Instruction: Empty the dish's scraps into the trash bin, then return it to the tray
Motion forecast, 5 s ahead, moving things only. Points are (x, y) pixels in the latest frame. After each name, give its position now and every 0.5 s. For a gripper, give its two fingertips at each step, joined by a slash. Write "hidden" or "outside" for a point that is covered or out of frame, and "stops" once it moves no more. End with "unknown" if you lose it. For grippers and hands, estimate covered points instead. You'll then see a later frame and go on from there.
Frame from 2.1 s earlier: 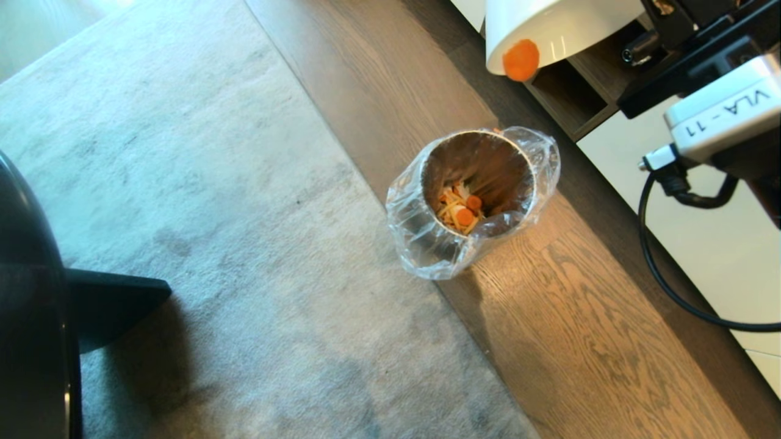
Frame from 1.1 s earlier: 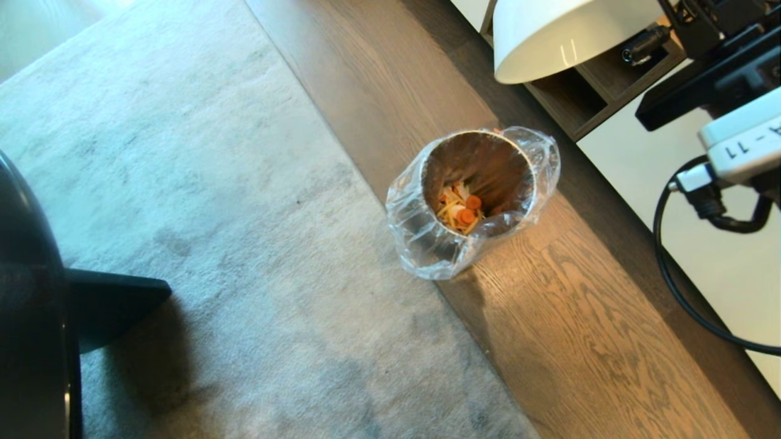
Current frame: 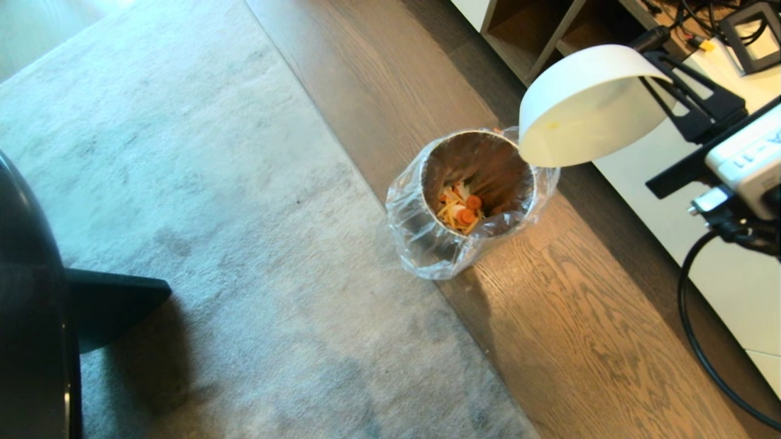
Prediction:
white bowl: (597, 106) (605, 198) (652, 274) (719, 324) (734, 383) (735, 428) (744, 438) (750, 438) stops
robot's right gripper: (647, 63)/(652, 58) (643, 159)/(647, 155) (691, 237)/(694, 234) (776, 301)/(780, 299) outside outside outside outside stops

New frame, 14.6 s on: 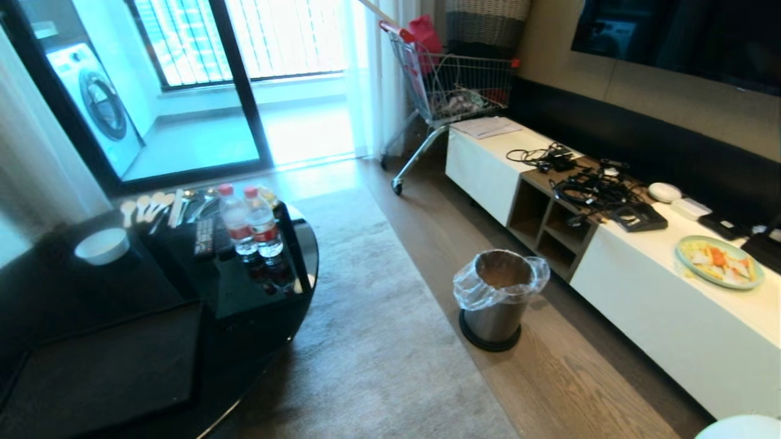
white bowl: (757, 438) (757, 438) (757, 438) (757, 438) (758, 438) (758, 438) (758, 438) (770, 438) (757, 398) (667, 322) (559, 297)
robot's right gripper: outside outside outside outside outside outside outside outside outside (700, 287)/(703, 285) (560, 259)/(561, 258)

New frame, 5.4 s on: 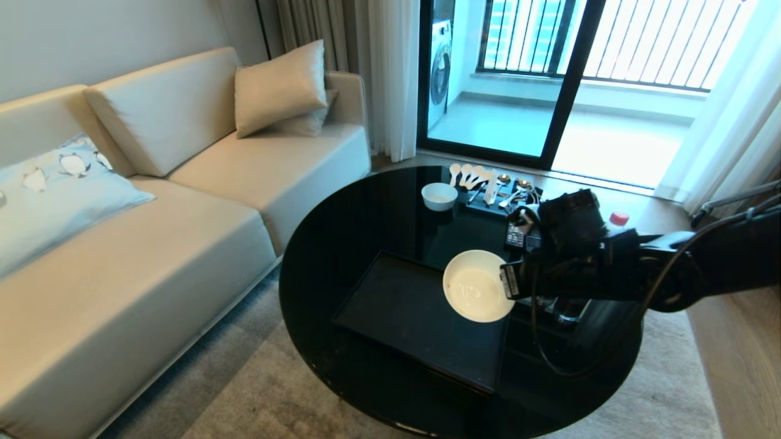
white bowl: (480, 287) (462, 303) (454, 307) (452, 310) (455, 310) stops
robot's right gripper: (505, 275)/(506, 274) (489, 301)/(491, 301) (479, 306)/(480, 307) (476, 309)/(477, 309) (480, 310)/(482, 311) (470, 307)/(494, 313) (464, 283)/(503, 293) (488, 277)/(537, 278) (535, 275)/(571, 270) (621, 274)/(622, 274) (759, 313)/(761, 313)

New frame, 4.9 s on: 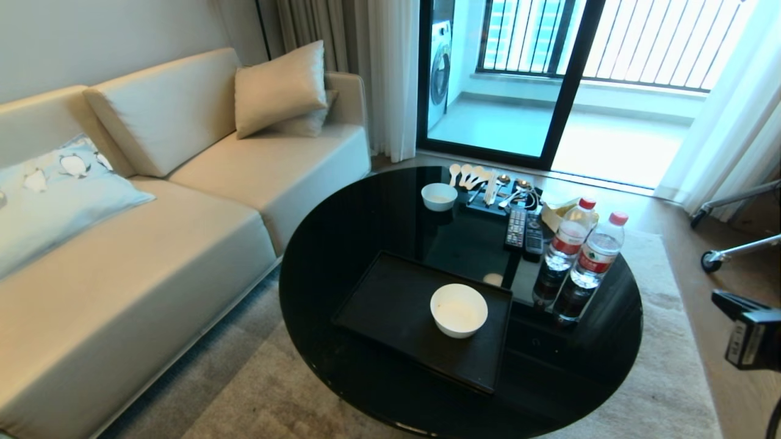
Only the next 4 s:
robot's right gripper: (722, 297)/(724, 297) outside outside outside stops

